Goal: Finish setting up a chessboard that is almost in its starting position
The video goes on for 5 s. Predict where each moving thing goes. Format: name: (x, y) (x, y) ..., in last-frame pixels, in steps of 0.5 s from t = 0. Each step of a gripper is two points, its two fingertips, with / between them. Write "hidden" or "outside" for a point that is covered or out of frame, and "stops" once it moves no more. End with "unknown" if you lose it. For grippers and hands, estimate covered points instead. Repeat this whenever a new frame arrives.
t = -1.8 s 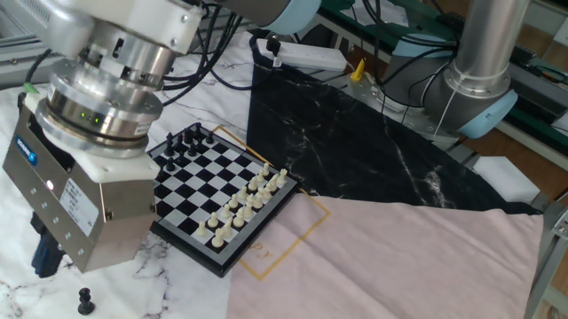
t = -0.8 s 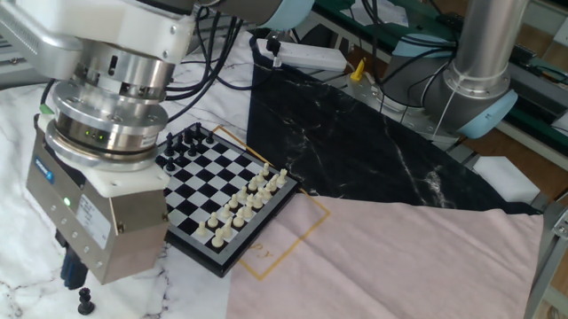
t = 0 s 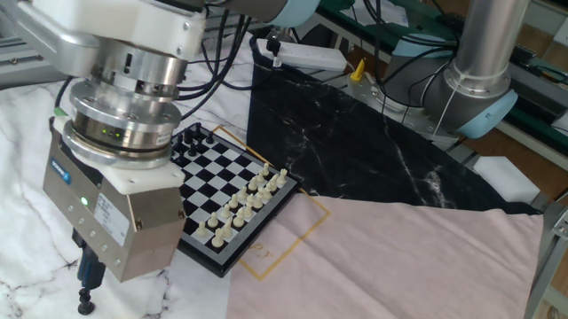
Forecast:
gripper: (89, 281)/(85, 276) (98, 282)/(87, 268) (98, 281)/(87, 267) (102, 280)/(98, 276) (114, 292)/(102, 279) (108, 289)/(96, 276) (99, 294)/(87, 281) (92, 303)/(80, 289) (90, 303)/(77, 289) (98, 300)/(85, 287) (104, 279)/(91, 266)

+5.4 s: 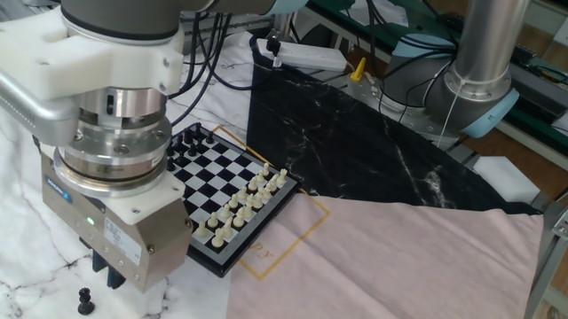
gripper: (116, 278)/(103, 265) (126, 267)/(112, 254) (126, 271)/(112, 259) (117, 285)/(104, 273) (108, 293)/(95, 281) (105, 296)/(91, 284) (100, 298)/(87, 285) (96, 302)/(83, 289) (93, 306)/(80, 293) (88, 301)/(84, 297) (89, 300)/(85, 296)

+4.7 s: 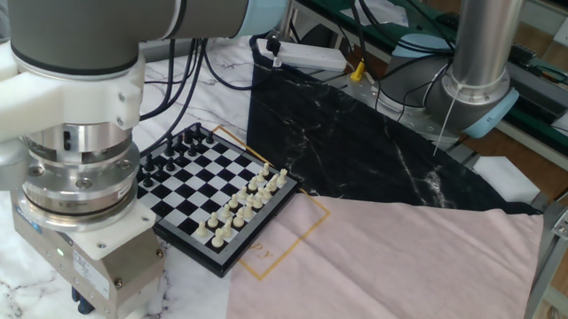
black chess queen: (83, 301) (84, 297) (86, 273) (93, 229) (116, 181) (132, 157) (133, 154) (137, 151) (140, 147) (139, 141) (140, 136)
gripper: (89, 300)/(84, 296) (90, 297)/(85, 293) (91, 273)/(87, 269) (96, 220)/(92, 217) (120, 170)/(116, 167) (136, 156)/(132, 154) (136, 151)/(132, 149) (143, 150)/(140, 148) (143, 146)/(139, 143) (141, 136)/(138, 133) (144, 135)/(141, 133)

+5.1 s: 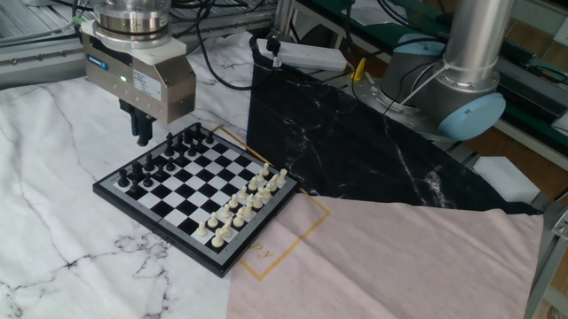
black chess queen: (141, 136) (145, 134) (148, 138) (152, 144) (154, 147) (156, 148) (157, 149) stops
gripper: (145, 135)/(141, 133) (149, 132)/(145, 130) (153, 138)/(149, 136) (156, 142)/(152, 140) (158, 144)/(155, 142) (159, 145)/(156, 143) (160, 147)/(157, 145) (162, 149)/(159, 147) stops

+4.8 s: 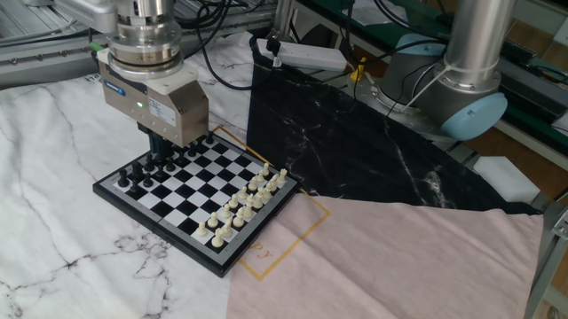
gripper: (163, 152)/(160, 150) (163, 152)/(160, 150) (163, 153)/(159, 151) (163, 154)/(160, 152) (168, 157)/(157, 151) (166, 158)/(156, 152) (166, 157)/(155, 151) (167, 154)/(156, 148) (167, 150)/(156, 144) (167, 146)/(156, 140) (167, 141)/(156, 135)

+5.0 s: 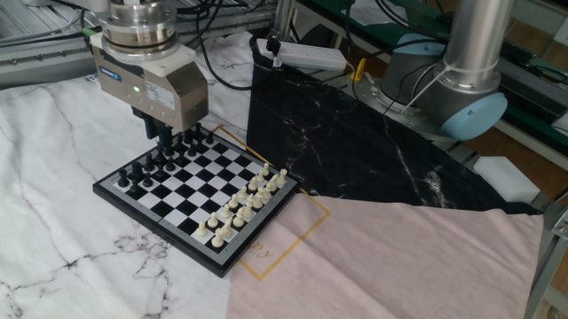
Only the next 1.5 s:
gripper: (167, 140)/(156, 134) (164, 130)/(153, 124) (131, 113)/(127, 110) (94, 105)/(91, 103)

